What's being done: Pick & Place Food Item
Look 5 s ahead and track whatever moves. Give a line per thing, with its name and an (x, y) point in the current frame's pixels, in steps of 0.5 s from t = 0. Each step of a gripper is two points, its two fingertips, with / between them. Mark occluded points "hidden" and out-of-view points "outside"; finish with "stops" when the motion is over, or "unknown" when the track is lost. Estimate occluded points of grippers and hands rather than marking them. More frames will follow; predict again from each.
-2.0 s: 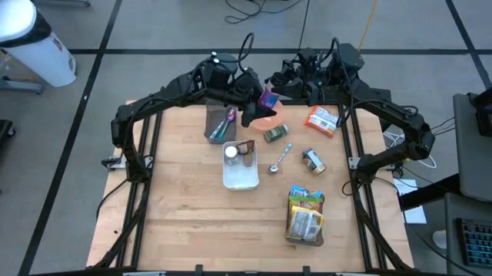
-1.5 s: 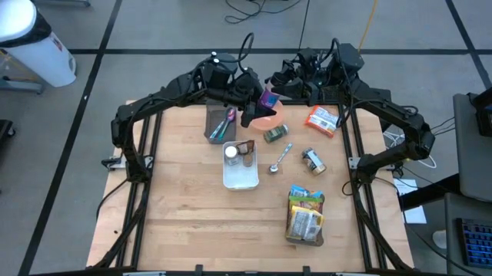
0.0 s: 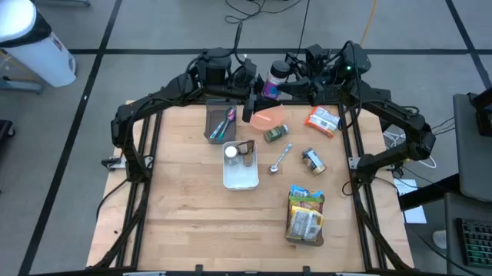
purple-labeled bottle with black cap: (275, 79) (275, 78) (273, 74) (273, 72) (273, 71) (273, 71) (273, 71) (272, 75) (268, 85) (264, 95) (263, 104)
robot's left gripper: (280, 92)/(280, 102) (280, 90)/(280, 99) (279, 86)/(280, 96) (278, 80)/(280, 90) (278, 77)/(280, 88) (278, 78)/(280, 89) (278, 78)/(281, 91) (275, 76)/(279, 92) (251, 66)/(256, 80) (247, 73)/(252, 83) (249, 87)/(252, 103)
robot's right gripper: (278, 86)/(269, 75) (275, 85)/(267, 74) (275, 81)/(268, 70) (274, 79)/(271, 68) (266, 83)/(263, 71) (265, 81)/(263, 71) (265, 80)/(263, 71) (271, 75)/(269, 66) (273, 85)/(272, 76) (256, 105)/(256, 95) (257, 113)/(256, 102)

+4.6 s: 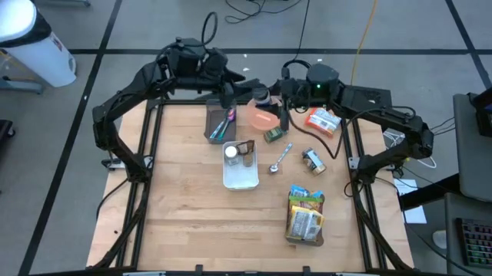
purple-labeled bottle with black cap: (263, 97) (263, 106) (270, 126) (278, 145) (273, 168) (272, 170) (273, 171) (273, 171) (274, 171) (274, 170) (268, 168)
robot's left gripper: (246, 77)/(251, 87) (248, 93)/(250, 109) (254, 106)/(253, 124) (267, 128)/(263, 146) (263, 154)/(254, 172) (265, 161)/(255, 178) (269, 156)/(260, 173) (268, 156)/(260, 173) (268, 157)/(260, 171) (267, 157)/(260, 171) (261, 154)/(254, 168)
robot's right gripper: (255, 106)/(256, 95) (257, 115)/(257, 105) (267, 137)/(262, 129) (281, 156)/(273, 152) (277, 177)/(270, 176) (275, 182)/(268, 181) (277, 182)/(270, 181) (278, 183)/(271, 182) (278, 183)/(270, 182) (279, 183)/(269, 181) (278, 167)/(268, 167)

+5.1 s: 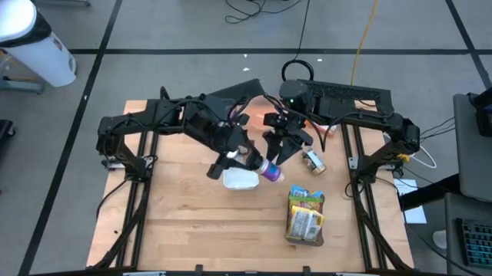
purple-labeled bottle with black cap: (266, 167) (255, 159) (246, 154) (244, 156) (245, 157) (242, 159) (235, 162) (230, 165) (231, 163) (233, 165) hidden
robot's left gripper: (259, 154)/(252, 168) (252, 147)/(246, 160) (241, 141)/(238, 153) (240, 149)/(238, 160) (239, 153)/(238, 164) (235, 161)/(235, 171) (229, 162)/(230, 173) (227, 161)/(229, 172) (230, 158)/(232, 168) stops
robot's right gripper: (278, 164)/(268, 164) (277, 154)/(268, 154) (285, 134)/(278, 132) (294, 133)/(291, 124) (293, 138)/(290, 131) (295, 134)/(293, 128) (294, 134)/(292, 128) (292, 133)/(291, 127) stops

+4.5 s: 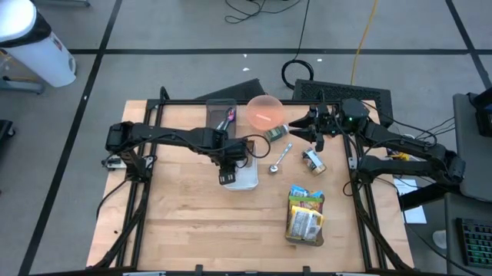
robot's left gripper: (230, 160)/(232, 170) (230, 159)/(232, 169) (232, 160)/(234, 170) (231, 159)/(233, 172) (231, 161)/(233, 174) (228, 157)/(231, 170) (241, 131)/(244, 142) (235, 116)/(234, 128) (224, 133)/(222, 141) (227, 139)/(225, 145) (228, 129)/(228, 134)
robot's right gripper: (289, 130)/(288, 125) (289, 131)/(288, 125) (289, 131)/(288, 125) (289, 131)/(288, 125) (289, 131)/(288, 125) (289, 131)/(288, 125) (288, 125)/(289, 120) (288, 118)/(289, 114) (277, 125)/(279, 122) (265, 119)/(265, 116) (265, 115)/(265, 112)

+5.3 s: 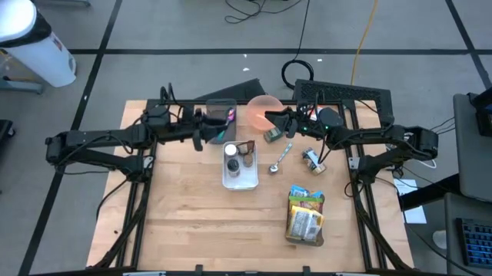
robot's left gripper: (227, 122)/(227, 127) (225, 112)/(225, 117) (225, 112)/(225, 117) (225, 112)/(225, 117) (225, 112)/(225, 117) (225, 113)/(226, 118) (226, 117)/(227, 122) stops
robot's right gripper: (265, 115)/(265, 112) (274, 110)/(272, 106) (266, 120)/(268, 113) (279, 141)/(279, 132) (283, 160)/(280, 153) (283, 160)/(279, 154) (283, 160)/(278, 154) (285, 162)/(282, 157) (278, 159)/(276, 154) stops

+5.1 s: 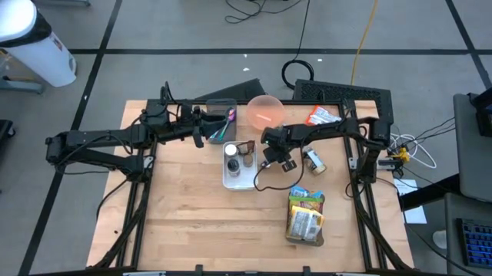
metal spoon: (276, 158) (276, 158) (278, 156) (272, 140) (256, 105) (243, 107) (244, 103) stops
spice jar with blue and white label: (314, 161) (314, 161) (314, 161) (327, 160) (319, 161) (313, 162) (319, 161) (324, 161) (321, 161) (318, 162) (316, 162)
robot's left gripper: (226, 117)/(227, 122) (226, 117)/(227, 122) (226, 117)/(227, 122) (226, 117)/(227, 122) (239, 126)/(240, 132) (244, 132)/(246, 138) (242, 125)/(245, 131) (241, 123)/(244, 130) (244, 118)/(247, 126) (238, 113)/(243, 121) (242, 115)/(247, 121)
robot's right gripper: (276, 158)/(274, 153) (277, 159)/(275, 155) (282, 159)/(282, 159) (278, 143)/(278, 143) (256, 112)/(256, 112) (241, 114)/(241, 114) (241, 113)/(241, 112) (241, 111)/(241, 111) (244, 106)/(244, 106) stops

